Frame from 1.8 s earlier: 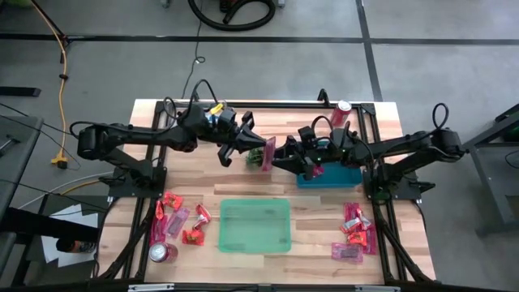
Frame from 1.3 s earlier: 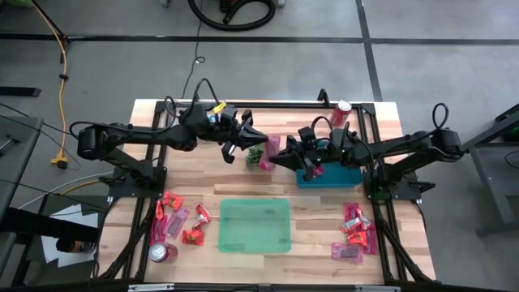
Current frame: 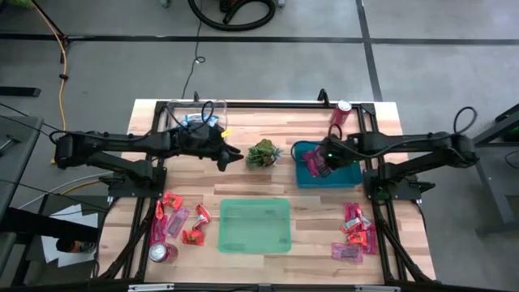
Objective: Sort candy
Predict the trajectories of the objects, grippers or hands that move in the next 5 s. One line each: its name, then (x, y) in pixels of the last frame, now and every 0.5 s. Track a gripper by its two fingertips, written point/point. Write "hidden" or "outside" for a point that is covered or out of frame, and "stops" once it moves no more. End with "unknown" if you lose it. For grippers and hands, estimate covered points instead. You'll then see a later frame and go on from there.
pink candy packet: (347, 252) (347, 252) (347, 252) (347, 252) hidden hidden hidden hidden (316, 165) (300, 148) (290, 143)
robot's left gripper: (240, 152)/(243, 157) (243, 155)/(245, 160) (243, 155)/(245, 160) (243, 154)/(245, 159) (243, 154)/(245, 159) (243, 154)/(245, 159) (243, 154)/(245, 159) (243, 153)/(246, 158) (245, 151)/(247, 156) (248, 147)/(249, 152) (249, 139)/(247, 147)
robot's right gripper: (326, 162)/(326, 162) (317, 169)/(324, 164) (330, 213)/(336, 206) (349, 259)/(352, 246) (337, 260)/(339, 246) (336, 257)/(339, 244) (337, 247)/(338, 244) (324, 221)/(324, 221) (315, 158)/(315, 158) (295, 141)/(295, 141) (289, 137)/(289, 137)

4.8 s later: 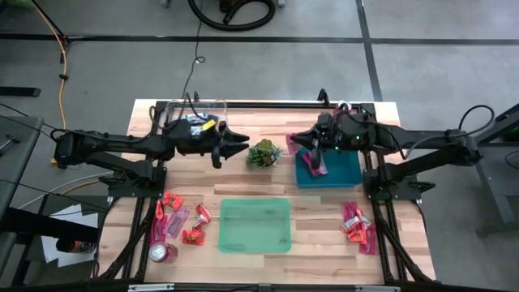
pink candy packet: (293, 144) (287, 141) (305, 149) (313, 158) (317, 164) (317, 171) stops
pink candy packet: (177, 222) (177, 222) (177, 222) (177, 222) (177, 222) (177, 222) (177, 222) (177, 222) (178, 221) (183, 216) (188, 210)
robot's left gripper: (250, 140)/(249, 146) (249, 144)/(248, 153) (250, 143)/(249, 152) (250, 142)/(249, 151) (250, 142)/(250, 151) (250, 142)/(250, 151) (249, 153)/(249, 160) (193, 202)/(199, 207) (178, 211)/(185, 214) (177, 213)/(184, 216) (182, 216)/(183, 216)
robot's right gripper: (291, 138)/(291, 138) (287, 134)/(287, 134) (304, 141)/(304, 141) (313, 151)/(313, 151) (312, 159)/(314, 158) (307, 142)/(312, 139) (298, 137)/(300, 132) (296, 144)/(300, 139) (292, 149)/(297, 144) stops

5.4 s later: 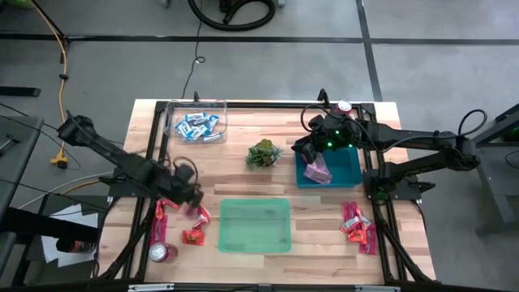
pink candy packet: (192, 206) (229, 138) (243, 131) (251, 127) (251, 127) (257, 129) (288, 140) (318, 150) (334, 159) (331, 163) (329, 164)
robot's left gripper: (197, 196)/(197, 196) (228, 131)/(228, 131) (252, 126)/(252, 126) (251, 122)/(251, 122) (252, 124)/(252, 124) (249, 124)/(250, 126) (220, 123)/(225, 127) (223, 126)/(229, 130) stops
robot's right gripper: (292, 148)/(296, 143) (283, 140)/(284, 135) (266, 146)/(271, 137) (248, 141)/(255, 132) (248, 137)/(254, 130) (258, 134)/(258, 133) (319, 143)/(319, 143) (331, 171)/(332, 170) (330, 164)/(333, 164) (324, 164)/(330, 161) (332, 202)/(339, 200)

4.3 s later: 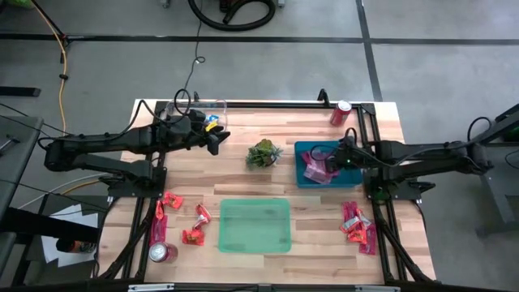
magenta candy packet: (350, 216) (350, 216) (350, 216) (350, 216) (345, 212) (320, 184) (304, 162) (312, 161) (337, 164) stops
red and silver candy bar: (350, 224) (350, 224) (350, 224) (350, 224) (346, 224) (334, 228) stops
robot's right gripper: (327, 162)/(334, 161) (325, 186)/(330, 184) (343, 211)/(351, 209) (344, 209)/(353, 207) (343, 205)/(344, 205) (314, 172)/(314, 172) (300, 153)/(300, 153) (309, 150)/(309, 150) (338, 150)/(338, 150) (341, 163)/(341, 163) (338, 157)/(344, 156)

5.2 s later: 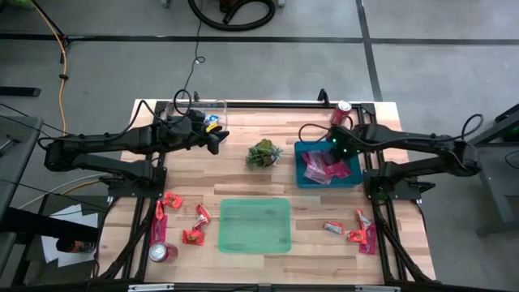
magenta candy packet: (368, 239) (368, 239) (368, 239) (368, 239) (369, 239) (369, 239) (369, 239) (365, 238) (361, 236) (357, 234) (357, 231)
red and silver candy bar: (334, 228) (334, 228) (334, 228) (334, 228) (333, 228) (327, 223) (325, 220) stops
red-orange candy packet: (357, 236) (357, 236) (357, 236) (357, 236) (357, 238) (344, 235) (341, 234) stops
robot's right gripper: (331, 158)/(339, 155) (328, 192)/(334, 188) (354, 242)/(362, 239) (357, 236)/(366, 235) (356, 237)/(365, 236) (341, 236)/(349, 235) (357, 234)/(366, 231) (364, 233)/(373, 230) (344, 225)/(353, 223) (357, 227)/(366, 224) (352, 231)/(361, 228)

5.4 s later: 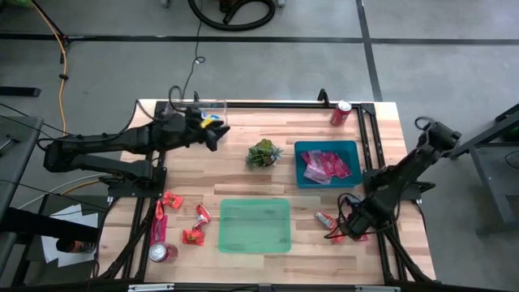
magenta candy packet: (357, 228) (330, 182) (290, 157) (289, 147) (304, 154) (318, 162) (308, 164) stops
robot's left gripper: (224, 123)/(230, 127) (225, 118)/(230, 124) (228, 121)/(231, 127) (231, 130)/(233, 137) (232, 138)/(233, 147) (232, 137)/(233, 145) (232, 136)/(233, 144) (232, 136)/(233, 144) (231, 137)/(233, 145) (229, 138)/(232, 144) (169, 200)/(178, 206)
robot's right gripper: (357, 223)/(358, 223) (333, 172)/(334, 172) (288, 150)/(288, 150) (287, 144)/(287, 144) (311, 156)/(311, 156) (315, 161)/(315, 161) (307, 162)/(308, 161) (310, 159)/(318, 152) (294, 144)/(296, 135) (291, 146)/(292, 136) (290, 148)/(292, 138)

